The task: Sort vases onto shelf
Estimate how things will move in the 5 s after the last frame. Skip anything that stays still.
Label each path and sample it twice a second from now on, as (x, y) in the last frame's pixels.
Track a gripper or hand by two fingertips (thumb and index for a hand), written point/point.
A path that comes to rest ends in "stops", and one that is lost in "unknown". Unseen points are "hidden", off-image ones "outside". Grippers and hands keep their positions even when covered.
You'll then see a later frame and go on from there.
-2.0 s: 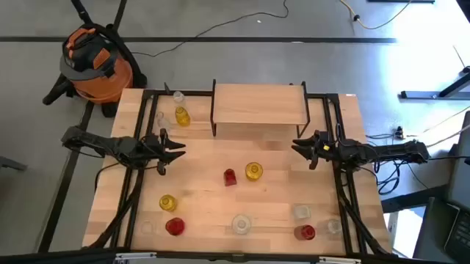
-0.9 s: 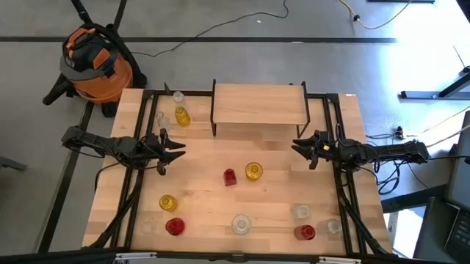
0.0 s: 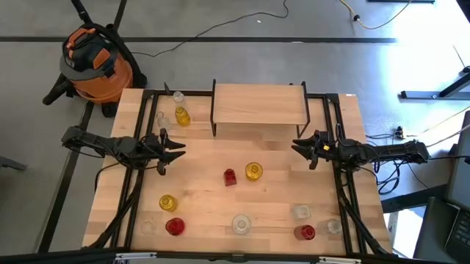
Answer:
robot's left gripper: (187, 147)/(186, 153) (187, 147)/(186, 153) (187, 147)/(186, 153) (186, 146)/(186, 152) (141, 103)/(135, 104) (87, 94)/(79, 102) (152, 93)/(156, 96) (149, 111)/(154, 112) (156, 103)/(162, 105) (152, 108)/(158, 110) (155, 116)/(160, 118)
robot's right gripper: (292, 146)/(292, 143) (292, 145)/(293, 142) (303, 125)/(302, 126) (328, 112)/(323, 111) (325, 97)/(322, 97) (319, 77)/(320, 75) (317, 73)/(320, 70) (316, 70)/(319, 68) (317, 68)/(319, 66) (314, 71)/(316, 68) (313, 71)/(315, 68)

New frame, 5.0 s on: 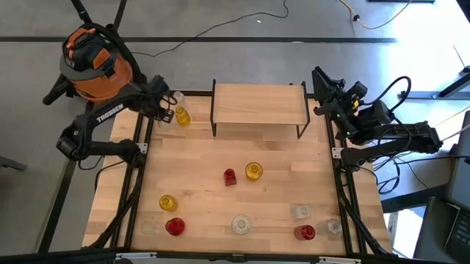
clear glass vase: (163, 122) (163, 122) (165, 117) (180, 96) (204, 79) (212, 88) (221, 96) (228, 104) stops
robot's left gripper: (155, 116)/(160, 118) (160, 119)/(163, 120) (158, 122)/(159, 123) (167, 95)/(167, 95) (207, 88)/(206, 88) (230, 82)/(230, 83) (221, 96)/(221, 97) (221, 106)/(222, 107) stops
robot's right gripper: (313, 71)/(315, 68) (313, 71)/(315, 68) (313, 71)/(315, 68) (310, 73)/(312, 70) (309, 75)/(311, 72) (309, 78)/(309, 74) (307, 77)/(308, 74) (284, 96)/(286, 91) (295, 90)/(301, 88) (279, 102)/(283, 98) (273, 106)/(277, 102)

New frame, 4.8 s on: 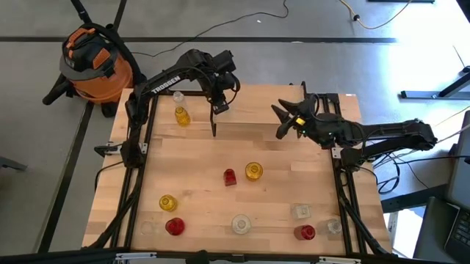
tall yellow glass vase: (182, 116) (182, 116) (182, 116) (182, 116) (182, 116) (182, 116) (182, 116) (182, 118) (184, 122) (196, 123) (206, 129)
robot's left gripper: (221, 104)/(222, 106) (220, 101)/(222, 106) (220, 100)/(223, 105) (223, 90)/(225, 95) (215, 91)/(218, 96) (190, 91)/(194, 96) (181, 112)/(185, 116) (181, 113)/(185, 116) (180, 120)/(180, 121) (189, 124)/(189, 125) (202, 126)/(201, 126)
robot's right gripper: (273, 105)/(278, 101) (273, 106)/(277, 102) (273, 106)/(277, 102) (273, 106)/(277, 102) (270, 109)/(274, 105) (263, 116)/(266, 112) (264, 114)/(267, 110) (264, 112)/(268, 109) (264, 112)/(267, 109) (261, 110)/(264, 106) (248, 113)/(252, 104)

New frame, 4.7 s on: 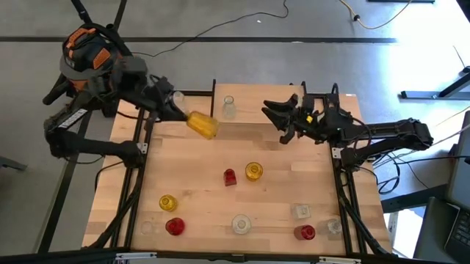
tall yellow glass vase: (201, 124) (210, 132) (219, 140) (227, 146) (227, 148) (228, 142) (236, 99) (252, 89) (255, 82) (253, 83) (253, 85)
robot's left gripper: (189, 119)/(189, 119) (208, 126)/(208, 127) (217, 137)/(217, 138) (221, 148)/(221, 149) (221, 146)/(220, 149) (205, 132)/(204, 138) (184, 120)/(185, 124) (181, 119)/(182, 123) (181, 116)/(182, 120) stops
robot's right gripper: (263, 107)/(264, 103) (238, 124)/(244, 108) (227, 150)/(231, 131) (224, 159)/(225, 143) (224, 160)/(224, 150) (224, 147)/(227, 137) (231, 104)/(238, 95) (246, 89)/(254, 84) (252, 78)/(260, 75) (248, 83)/(256, 80) (247, 84)/(258, 80)

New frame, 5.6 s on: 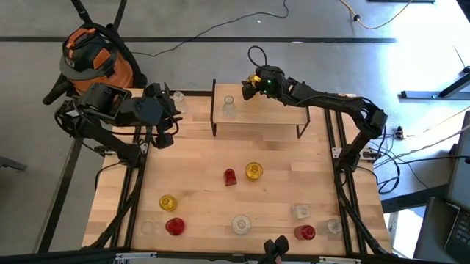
robot's right gripper: (244, 81)/(254, 76) (243, 73)/(253, 67) (253, 153)/(259, 141) (251, 175)/(258, 164) (250, 174)/(257, 163) (250, 173)/(253, 168) (250, 172)/(251, 170) (251, 173)/(252, 170) (249, 175)/(254, 167) (247, 174)/(251, 164) (243, 172)/(247, 162)

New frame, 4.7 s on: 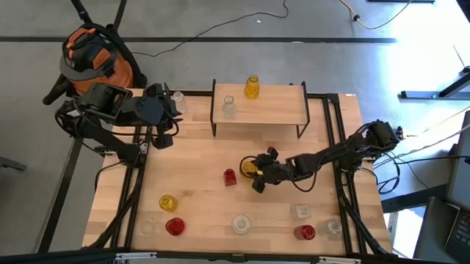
round yellow glass vase: (250, 169) (246, 169) (244, 168) (246, 152) (250, 125) (253, 113) (255, 103) stops
black vacuum hose: (116, 48) (116, 48) (116, 48) (116, 48) (116, 48) (116, 48) (116, 48) (116, 48) (116, 48) (112, 47) (100, 38)
gloved human hand: outside outside outside outside outside outside (27, 90)/(31, 98) (46, 70)/(48, 76) (65, 49)/(65, 54) (89, 30)/(95, 30) outside
robot's right gripper: (247, 172)/(251, 163) (239, 174)/(242, 165) (239, 170)/(241, 164) (238, 155)/(242, 149) (248, 117)/(254, 113) (251, 101)/(256, 97) (252, 99)/(257, 95) (249, 98)/(254, 94) (248, 98)/(255, 93) stops

